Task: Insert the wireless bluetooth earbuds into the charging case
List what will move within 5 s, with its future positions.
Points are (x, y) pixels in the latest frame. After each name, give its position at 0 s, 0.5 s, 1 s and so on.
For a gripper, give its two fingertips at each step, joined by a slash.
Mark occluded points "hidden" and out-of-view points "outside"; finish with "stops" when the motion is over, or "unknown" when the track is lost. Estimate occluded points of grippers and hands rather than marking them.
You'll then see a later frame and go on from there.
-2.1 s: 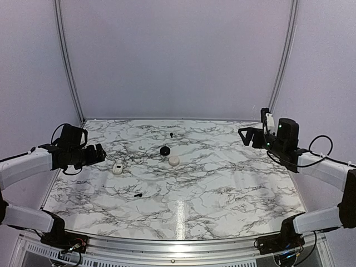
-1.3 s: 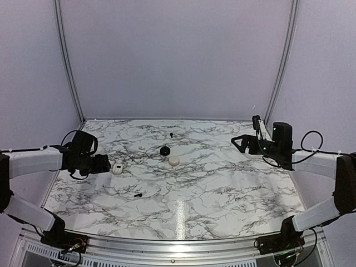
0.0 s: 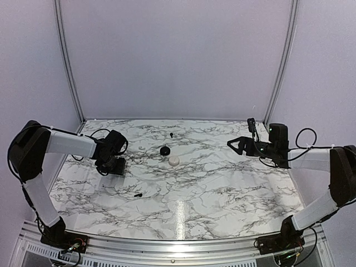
white charging case: hidden hidden hidden (165, 178) (170, 178) (170, 179) (170, 179) (172, 178) (177, 172) (181, 170) (181, 176)
robot's left gripper: (111, 170)/(122, 171) (111, 169)/(121, 170) (124, 164)/(133, 168) (160, 173)/(167, 185) (166, 173)/(173, 186) (167, 172)/(175, 185) (167, 170)/(175, 182) (164, 165)/(179, 190) (167, 179)/(175, 198) (174, 177)/(180, 193) (178, 181)/(183, 192)
robot's right gripper: (228, 144)/(239, 145) (228, 138)/(238, 140) (217, 146)/(225, 148) (189, 162)/(194, 163) (176, 176)/(178, 177) (171, 177)/(173, 178) (171, 176)/(173, 177) (173, 177)/(174, 177) (181, 170)/(180, 167) (185, 174)/(183, 169) (184, 183)/(183, 178)

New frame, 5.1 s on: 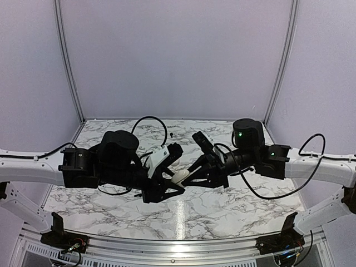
white charging case: (181, 177) (181, 177) (181, 176) (183, 175) (184, 174) (184, 173) (184, 173) (184, 173) (183, 174) (188, 171) (190, 169)
robot's left gripper: (179, 180)/(183, 191) (181, 183)/(183, 189) (180, 182)/(183, 188) (181, 181)/(184, 187) (182, 180)/(185, 186) (179, 176)/(186, 190) (173, 167)/(180, 182) (171, 165)/(179, 177) (165, 155)/(173, 166) (140, 146)/(150, 150) (117, 154)/(129, 155)
robot's right gripper: (185, 183)/(183, 178) (185, 183)/(183, 178) (185, 184)/(183, 177) (186, 183)/(183, 176) (187, 182)/(185, 177) (188, 181)/(186, 176) (188, 180)/(186, 174) (187, 180)/(186, 174) (187, 183)/(186, 178) (192, 179)/(190, 174) (195, 177)/(194, 172)

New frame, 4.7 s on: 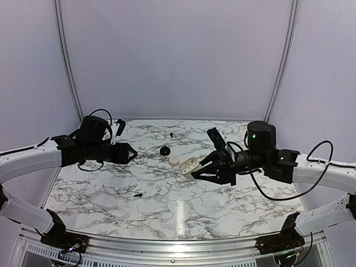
white earbud: (132, 170) (132, 170) (132, 170) (132, 170) (132, 170) (134, 174) (139, 184) (142, 190) (141, 188) stops
robot's left gripper: (125, 153)/(137, 154) (121, 156)/(132, 160) (130, 154)/(139, 158) (126, 163)/(134, 169) (127, 164)/(132, 168) (129, 167)/(131, 169) (130, 173)/(132, 175) (140, 187)/(143, 188) (136, 181)/(142, 185) (137, 178)/(143, 182) (136, 182)/(142, 186)

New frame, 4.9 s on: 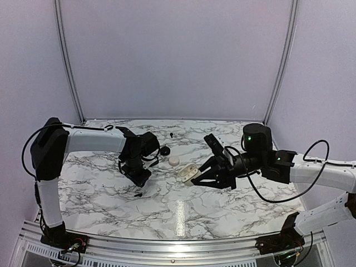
white charging case: (190, 174) (190, 174) (190, 175) (190, 175) (193, 167) (199, 155) (191, 154) (186, 158) (185, 160) stops
white earbud: (140, 186) (140, 186) (140, 187) (140, 187) (140, 170) (142, 140) (156, 141) (167, 146) (172, 152) (177, 156) (179, 157)
robot's left gripper: (136, 181)/(142, 186) (138, 179)/(143, 183) (137, 182)/(141, 186) (138, 183)/(141, 186) (140, 168)/(143, 170) (143, 135)/(145, 137) (155, 134)/(157, 138) (166, 142)/(168, 147) (177, 154)/(178, 160) (178, 154)/(179, 160) (181, 155)/(182, 161)
robot's right gripper: (194, 182)/(193, 177) (195, 182)/(193, 177) (195, 182)/(193, 177) (195, 183)/(194, 178) (196, 175)/(195, 169) (201, 165)/(201, 158) (193, 162)/(193, 155) (188, 167)/(187, 161) (187, 169)/(186, 163) stops

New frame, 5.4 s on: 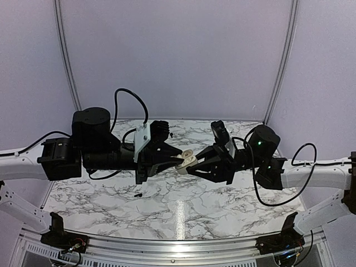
white earbud: (180, 157) (180, 160) (180, 160) (178, 157) (177, 156) (177, 159) (177, 160) (177, 161) (175, 162) (176, 163) (176, 165)
robot's left gripper: (181, 154)/(183, 161) (182, 155)/(183, 172) (181, 151)/(183, 176) (166, 143)/(169, 159) (171, 156)/(173, 168) (172, 157)/(175, 168) (173, 157)/(176, 168) (171, 158)/(174, 170) (171, 158)/(173, 169) (173, 160)/(175, 167) (176, 162)/(177, 168)

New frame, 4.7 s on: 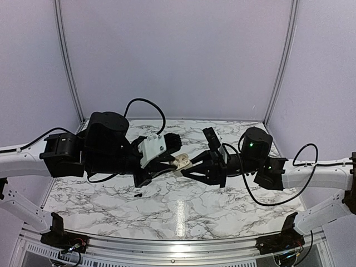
white charging case: (181, 165) (182, 167) (183, 169) (183, 168) (184, 165) (183, 166) (192, 164) (197, 161) (197, 163) stops
white earbud: (176, 164) (177, 166) (177, 170) (178, 171) (178, 168) (178, 169) (188, 165) (192, 162) (192, 164) stops
robot's left gripper: (174, 160)/(176, 168) (177, 164)/(178, 169) (177, 168)/(177, 174) (177, 169)/(177, 182) (174, 163)/(175, 180) (157, 145)/(161, 159) (128, 127)/(138, 129) (118, 143)/(127, 143) (126, 144)/(134, 145) (133, 149)/(139, 150) (137, 154)/(143, 156)
robot's right gripper: (184, 174)/(182, 168) (184, 176)/(183, 171) (184, 179)/(182, 173) (186, 177)/(183, 171) (186, 175)/(184, 168) (186, 175)/(184, 169) (194, 172)/(193, 166) (199, 169)/(198, 163) (199, 171)/(198, 165) (199, 173)/(198, 167) (199, 174)/(198, 168)

